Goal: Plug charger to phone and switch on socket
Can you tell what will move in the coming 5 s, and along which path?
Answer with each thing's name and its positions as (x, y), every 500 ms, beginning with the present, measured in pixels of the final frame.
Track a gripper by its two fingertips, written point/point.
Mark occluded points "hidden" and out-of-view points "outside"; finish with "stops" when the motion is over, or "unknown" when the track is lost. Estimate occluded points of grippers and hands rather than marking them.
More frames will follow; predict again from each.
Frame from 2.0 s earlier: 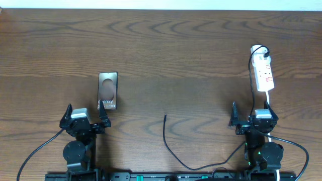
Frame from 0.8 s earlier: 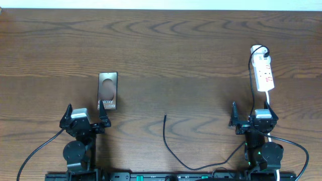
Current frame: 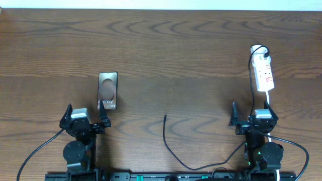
robot's left gripper: (73, 105)/(101, 102) (73, 105)/(101, 102) (73, 105)/(101, 102) (73, 105)/(101, 102) (73, 105)/(101, 101) (75, 104)/(102, 102) (65, 94)/(97, 92) (70, 78)/(99, 78) (83, 90)/(107, 89) (84, 86)/(108, 85) (88, 86)/(112, 85)

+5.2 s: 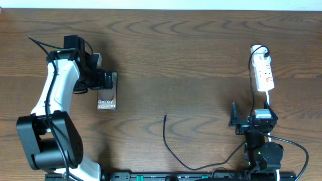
robot's left gripper: (89, 87)/(112, 86) (94, 87)/(117, 88) (96, 91)/(118, 91) (97, 93)/(118, 93) (96, 92)/(118, 92) (96, 92)/(117, 92) (96, 92)/(118, 93) (99, 91)/(121, 94) stops

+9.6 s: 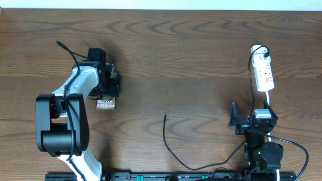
Galaxy smartphone: (107, 90) (107, 91) (108, 92) (111, 94) (116, 82) (131, 81) (141, 81) stops
robot's left gripper: (101, 94)/(117, 95) (101, 94)/(117, 95) (101, 94)/(117, 95) (104, 95)/(120, 96) (110, 86)/(126, 84) (133, 86)/(142, 74) (141, 89)/(144, 70) (142, 88)/(143, 68) stops

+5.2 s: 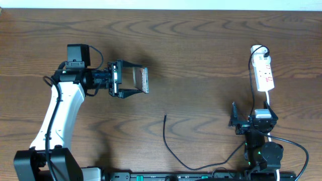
Galaxy smartphone: (140, 79) (126, 83) (110, 94) (108, 95) (108, 95) (108, 95) (108, 95) (109, 95) (112, 95) (120, 96) (128, 95)
robot's left gripper: (141, 87)/(141, 67) (125, 90)/(127, 72) (105, 100)/(114, 84) (102, 100)/(112, 85) (102, 101)/(112, 86) (102, 101)/(112, 86) (102, 101)/(112, 86) (102, 101)/(112, 86) (103, 102)/(111, 86) (116, 104)/(120, 86) (127, 104)/(129, 86)
robot's right gripper: (234, 103)/(263, 102) (234, 103)/(263, 102) (234, 103)/(263, 102) (235, 103)/(263, 102) (229, 104)/(258, 99) (218, 108)/(244, 97) (220, 89)/(245, 81) (196, 69)/(201, 69) (183, 77)/(188, 85) (162, 83)/(171, 87) (150, 87)/(160, 90)

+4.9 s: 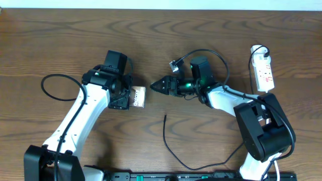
Galaxy smartphone: (127, 96) (129, 95) (132, 94) (134, 94) (135, 94) stops
robot's left gripper: (126, 104)/(128, 86) (130, 103)/(132, 85) (131, 103)/(132, 85) (132, 102)/(133, 84) (136, 102)/(136, 84) stops
robot's right gripper: (151, 87)/(161, 90) (150, 87)/(160, 90) (149, 86)/(158, 87) (145, 91)/(152, 90) (136, 96)/(144, 94) (137, 94)/(143, 94) (138, 94)/(142, 94) (136, 95)/(140, 95) stops

